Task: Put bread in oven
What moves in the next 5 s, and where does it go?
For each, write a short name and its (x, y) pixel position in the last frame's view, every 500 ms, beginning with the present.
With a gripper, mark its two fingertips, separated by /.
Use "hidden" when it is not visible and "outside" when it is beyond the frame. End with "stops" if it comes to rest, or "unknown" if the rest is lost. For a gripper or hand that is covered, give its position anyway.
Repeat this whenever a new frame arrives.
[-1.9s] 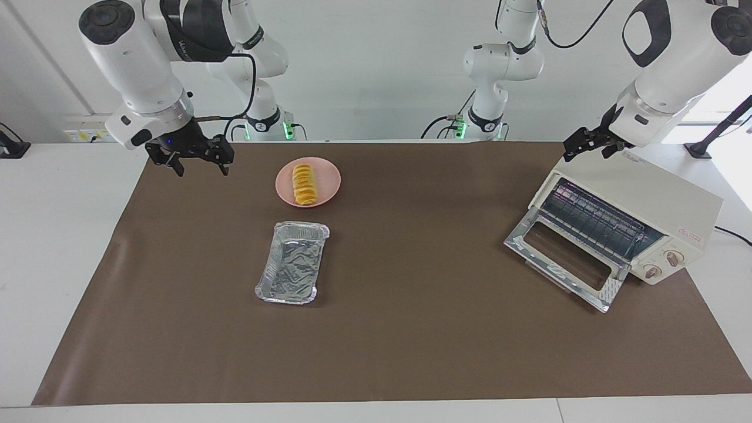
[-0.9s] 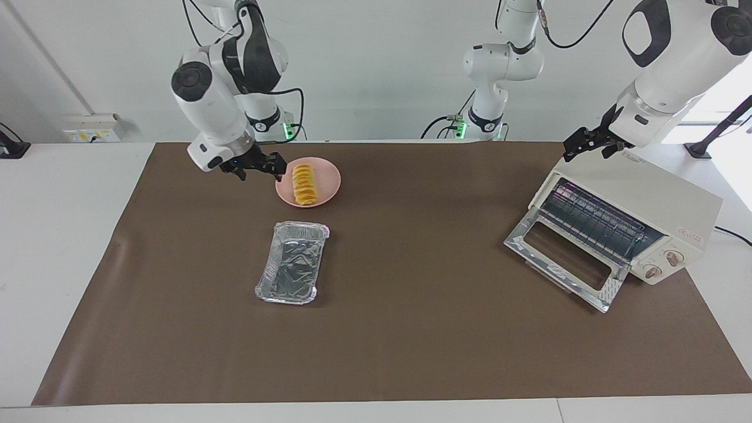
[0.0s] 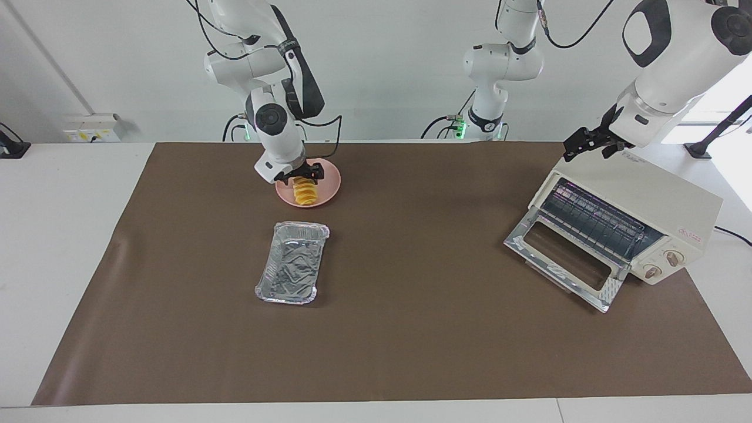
ridged yellow bread: (304, 184) (303, 186) (285, 190) (295, 249) (300, 272) (301, 275) (301, 274) (300, 273) (305, 274) (342, 277) (408, 268)
aluminium foil tray: (293, 262) (293, 262) (293, 262) (293, 262) (293, 262) (294, 264) (294, 264) (292, 264) (296, 265) (336, 266) (404, 257)
robot's right gripper: (289, 184)/(315, 183) (299, 184)/(305, 184) (284, 182)/(288, 182) (294, 248)/(298, 248) (299, 269)/(302, 269) (285, 270)/(302, 270) (246, 261)/(280, 262) (257, 255)/(276, 256) (267, 255)/(268, 255) (312, 252)/(312, 252) (400, 245)/(400, 245)

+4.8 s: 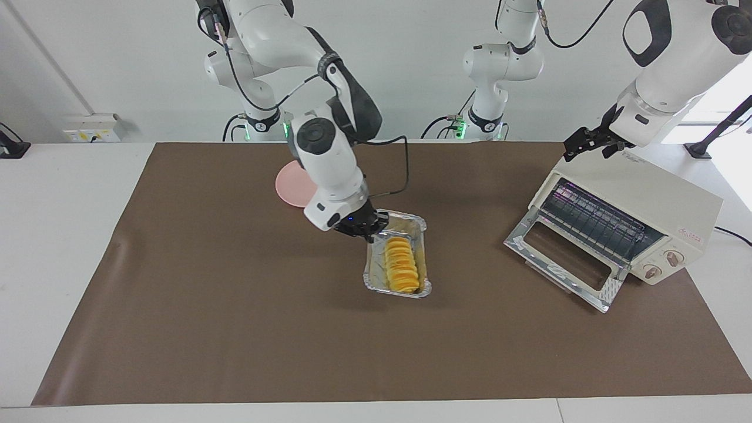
ridged yellow bread: (401, 266) (423, 273) (430, 276) (430, 276) (430, 276) (430, 276) (430, 276) (430, 276) (430, 276) (429, 276) (469, 269)
aluminium foil tray: (397, 254) (418, 263) (425, 266) (425, 266) (425, 266) (425, 266) (425, 266) (425, 266) (425, 266) (424, 266) (464, 262)
robot's left gripper: (569, 158)/(605, 154) (569, 158)/(605, 154) (569, 158)/(605, 154) (568, 159)/(604, 155) (522, 186)/(559, 183) (442, 236)/(478, 234) (390, 244)/(424, 243) (386, 254)/(418, 253) (384, 255)/(412, 253) (395, 257)/(402, 256) (413, 251)/(414, 250)
robot's right gripper: (386, 241)/(386, 240) (405, 253)/(405, 253) (378, 255)/(398, 253) (301, 235)/(339, 230) (241, 183)/(282, 180) (197, 174)/(237, 171) (191, 174)/(231, 172) (189, 174)/(229, 172) (184, 174)/(224, 172) (181, 169)/(222, 167) (171, 151)/(214, 149)

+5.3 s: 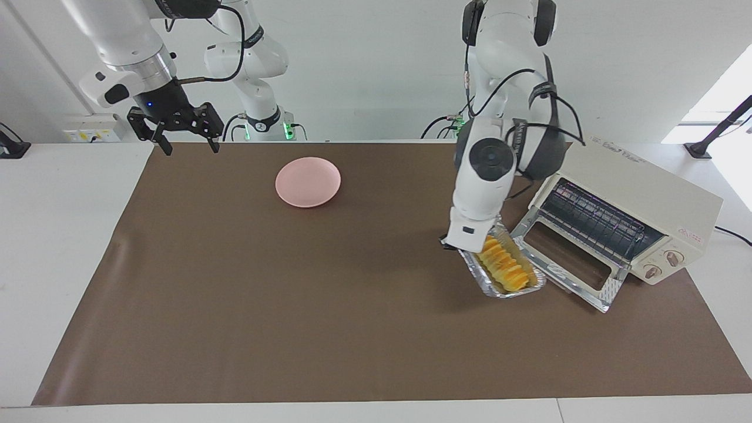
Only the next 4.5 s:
ridged yellow bread: (503, 263) (593, 248) (599, 236) (601, 232) (603, 228) stops
aluminium foil tray: (497, 257) (583, 242) (592, 233) (595, 228) (597, 224) stops
robot's left gripper: (468, 249)/(469, 249) (558, 249)/(558, 249) (564, 242)/(565, 241) (570, 232)/(571, 232) (572, 227)/(572, 226) (571, 229)/(576, 222) (570, 242)/(595, 220) (585, 220)/(620, 205) (586, 171)/(624, 165) (571, 161)/(609, 158)

